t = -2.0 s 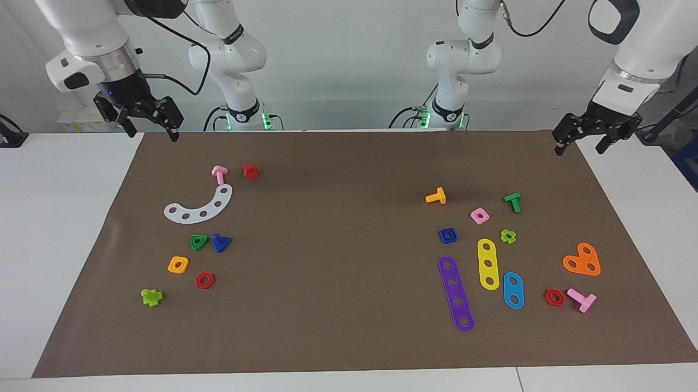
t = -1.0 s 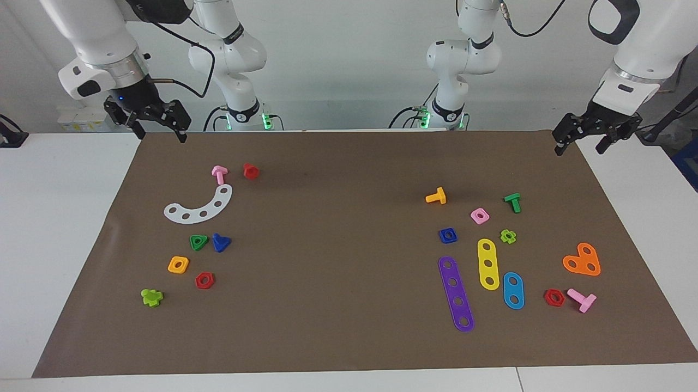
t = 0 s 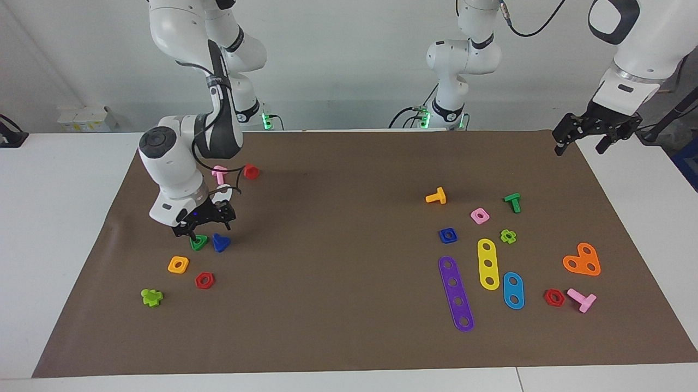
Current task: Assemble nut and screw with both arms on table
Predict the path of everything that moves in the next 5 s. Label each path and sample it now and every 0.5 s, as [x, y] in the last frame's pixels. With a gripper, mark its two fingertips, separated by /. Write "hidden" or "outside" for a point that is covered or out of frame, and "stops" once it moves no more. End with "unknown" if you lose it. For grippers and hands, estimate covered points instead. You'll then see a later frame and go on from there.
blue triangular-head screw: [220, 243] [220, 243] [220, 243] [226, 245] [293, 225] [359, 221] [370, 237] stops
blue square nut: [447, 235] [447, 235] [447, 235] [447, 235] [447, 235] [447, 235] [447, 235] [447, 235] [448, 236] [444, 236] [412, 234]
robot's left gripper: [561, 152]/[600, 150] [561, 152]/[599, 150] [554, 152]/[593, 151] [537, 155]/[573, 155] [488, 191]/[517, 190] [461, 226]/[487, 225] [441, 240]/[465, 239] [441, 238]/[463, 236] [439, 235]/[457, 234] [439, 236]/[453, 235] [403, 232]/[418, 231]
robot's right gripper: [195, 238]/[227, 228] [209, 243]/[226, 237] [215, 242]/[224, 239] [221, 244]/[228, 242] [297, 219]/[304, 219] [356, 220]/[363, 220] [369, 235]/[375, 235] [360, 234]/[382, 235] [294, 212]/[329, 217] [202, 183]/[240, 187] [134, 149]/[173, 151]

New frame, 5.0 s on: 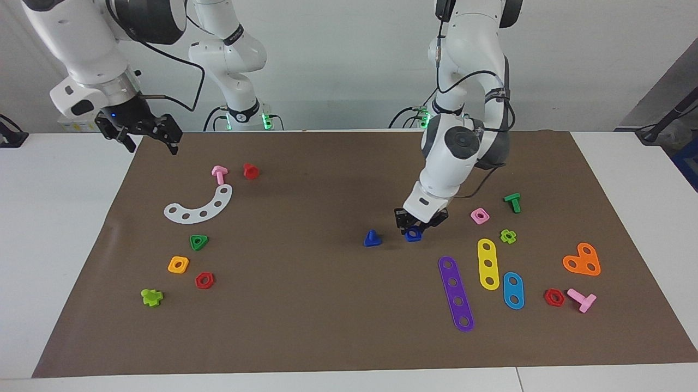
blue square nut: [412, 234] [376, 234] stops
robot's left gripper: [403, 232]/[418, 232] [365, 232]/[379, 231] [366, 232]/[381, 231] [366, 232]/[380, 231] [366, 227]/[380, 226] [366, 227]/[381, 226] [361, 229]/[390, 227] [437, 244]/[469, 241] [531, 220]/[562, 222] [548, 177]/[583, 179] [544, 157]/[580, 157]
robot's right gripper: [134, 149]/[173, 151] [121, 122]/[162, 125] [130, 127]/[171, 129] [134, 127]/[174, 129] [134, 128]/[174, 130] stops

